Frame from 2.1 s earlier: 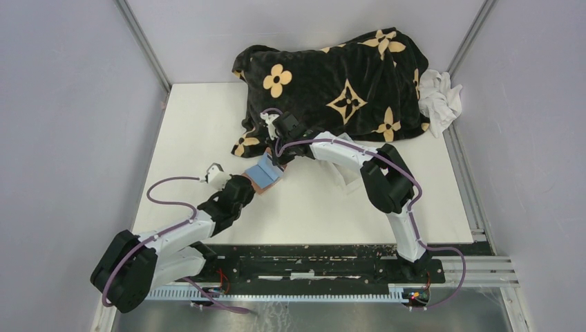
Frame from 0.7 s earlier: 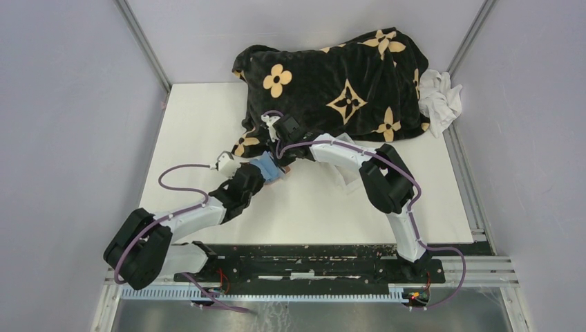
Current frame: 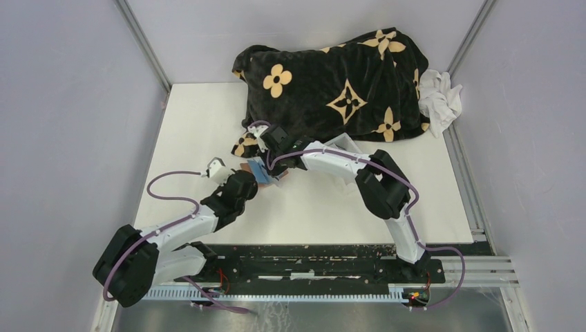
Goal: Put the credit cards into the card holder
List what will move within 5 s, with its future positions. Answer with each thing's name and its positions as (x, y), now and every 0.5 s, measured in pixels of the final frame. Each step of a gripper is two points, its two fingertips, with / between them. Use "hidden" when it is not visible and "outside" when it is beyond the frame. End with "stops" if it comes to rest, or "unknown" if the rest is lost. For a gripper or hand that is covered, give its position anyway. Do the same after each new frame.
robot's left gripper: (248, 181)/(248, 181) (249, 175)/(249, 175) (248, 172)/(248, 172) (251, 172)/(251, 172) (250, 172)/(250, 172) (248, 164)/(248, 164) (243, 167)/(243, 167) (240, 170)/(240, 170) (243, 171)/(243, 171) (250, 177)/(250, 177) (254, 181)/(254, 181)
robot's right gripper: (269, 172)/(269, 172) (266, 173)/(266, 173) (262, 172)/(262, 172) (260, 174)/(260, 174) (260, 172)/(260, 172) (265, 170)/(265, 170) (266, 169)/(266, 169) (266, 170)/(266, 170) (270, 169)/(270, 169) (276, 166)/(276, 166) (279, 164)/(279, 164)

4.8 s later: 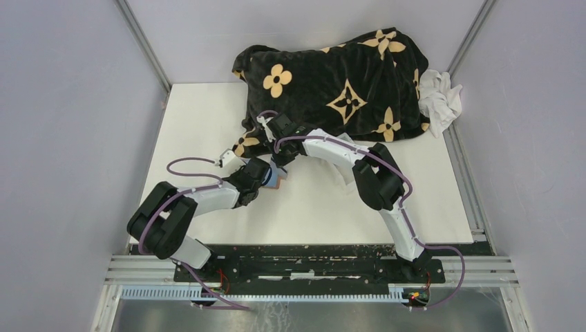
credit card with black stripe: (280, 172) (281, 169) (279, 177) (275, 186) (274, 189) (273, 189) (273, 188) (273, 187) (274, 187) (275, 186) (277, 183)
robot's left gripper: (254, 179)/(254, 179) (255, 182)/(255, 182) (257, 184)/(257, 184) (257, 186)/(257, 186) (255, 188)/(255, 188) (243, 190)/(243, 189) (236, 177)/(238, 174) (232, 174)/(234, 172) (239, 175)/(240, 173) (239, 180)/(241, 178) (243, 182)/(245, 181)
robot's right gripper: (279, 165)/(279, 165) (280, 163)/(280, 163) (275, 166)/(275, 166) (272, 180)/(272, 180) (271, 183)/(271, 183) (271, 182)/(271, 182) (272, 182)/(272, 182) (272, 182)/(272, 182) (273, 182)/(273, 182) stops

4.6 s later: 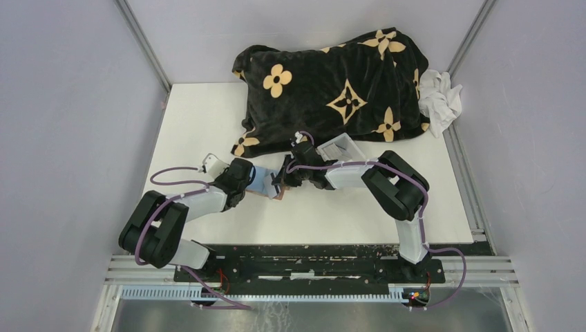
brown card holder with blue sleeves: (265, 182) (268, 181) (271, 180) (274, 179) (277, 177) (278, 177) (279, 178) (280, 178) (284, 184) stops
credit card with black stripe: (275, 185) (278, 182) (281, 179) (283, 177) (283, 175) (282, 175) (281, 177) (279, 179) (283, 183) stops
robot's left gripper: (240, 180)/(241, 178) (244, 183)/(245, 181) (247, 184)/(248, 183) (248, 186)/(250, 184) (251, 187)/(253, 186) stops
robot's right gripper: (274, 182)/(274, 182) (277, 179)/(277, 179) (277, 177)/(277, 177) (278, 174)/(278, 174) (277, 174)/(277, 174) (278, 175)/(278, 175) (275, 176)/(276, 176) (271, 178)/(277, 178) (274, 183)/(283, 182) (277, 185)/(288, 182) (277, 184)/(289, 180)

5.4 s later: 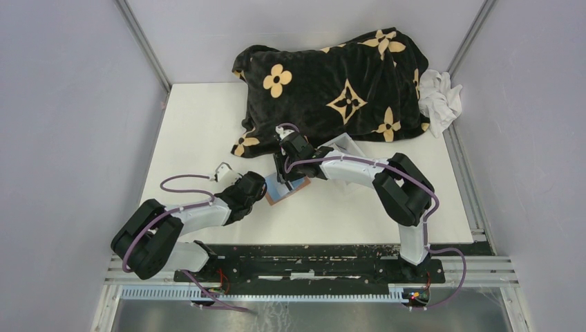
robot's left gripper: (254, 189)/(256, 188) (254, 189)/(256, 188) (256, 190)/(257, 189) (257, 190)/(258, 189) (260, 190)/(261, 189) (260, 189)/(261, 188) (249, 195)/(251, 193) (254, 188)/(256, 186) (266, 183)/(270, 181) (271, 177)/(276, 174) (272, 175)/(276, 173)
robot's right gripper: (278, 179)/(288, 176) (285, 175)/(287, 174) (290, 173)/(290, 173) (288, 178)/(288, 178) (283, 181)/(283, 181) (281, 183)/(284, 182) (277, 172)/(286, 169) (291, 155)/(304, 149) (326, 140)/(344, 135) (333, 146)/(349, 142) (331, 149)/(345, 147)

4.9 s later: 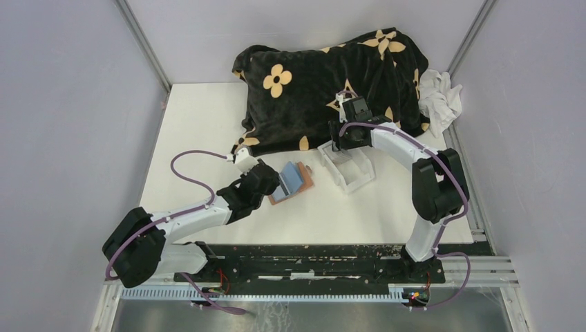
clear plastic tray: (346, 163) (342, 166) (337, 168) (333, 170) (330, 170) stops
silver credit card: (338, 153) (336, 155) (332, 157) (331, 157) (330, 153) (325, 154) (307, 167) (290, 183) (277, 186) (274, 186) (285, 192)
robot's left gripper: (272, 175)/(276, 173) (273, 175)/(276, 173) (273, 175)/(276, 174) (274, 174)/(276, 173) (274, 174)/(276, 173) (276, 164)/(277, 164) (268, 180)/(268, 180) (259, 187)/(259, 187) (256, 193)/(256, 193) (255, 192)/(255, 192) (261, 187)/(267, 185)
robot's right gripper: (333, 149)/(347, 146) (330, 148)/(336, 148) (327, 150)/(332, 150) (327, 150)/(330, 150) (332, 146)/(332, 146) (337, 141)/(337, 141) (315, 154)/(315, 154) (286, 177)/(286, 177) (272, 181)/(272, 181) (271, 183)/(271, 183) (282, 184)/(282, 184)

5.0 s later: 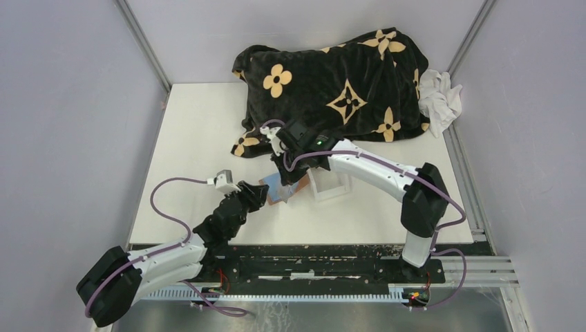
silver credit card: (285, 192) (287, 202) (287, 200) (289, 201) (289, 198) (285, 193) (274, 188) (263, 183) (257, 186) (254, 189) (254, 190)
robot's left gripper: (261, 187)/(267, 185) (274, 190)/(280, 191) (279, 194)/(284, 196) (284, 199)/(286, 200) (286, 200)/(286, 200) (280, 195)/(280, 195) (272, 192)/(272, 192) (260, 188)/(260, 188) (253, 190)/(253, 190) (250, 194)/(250, 194) (249, 193)/(249, 193)
robot's right gripper: (283, 184)/(283, 184) (289, 191)/(289, 191) (289, 188)/(289, 188) (287, 189)/(287, 189) (285, 184)/(285, 184) (284, 180)/(286, 179) (279, 172)/(284, 171) (281, 173)/(284, 172) (274, 188)/(280, 184) (271, 192)/(288, 178) (270, 192)/(287, 178)

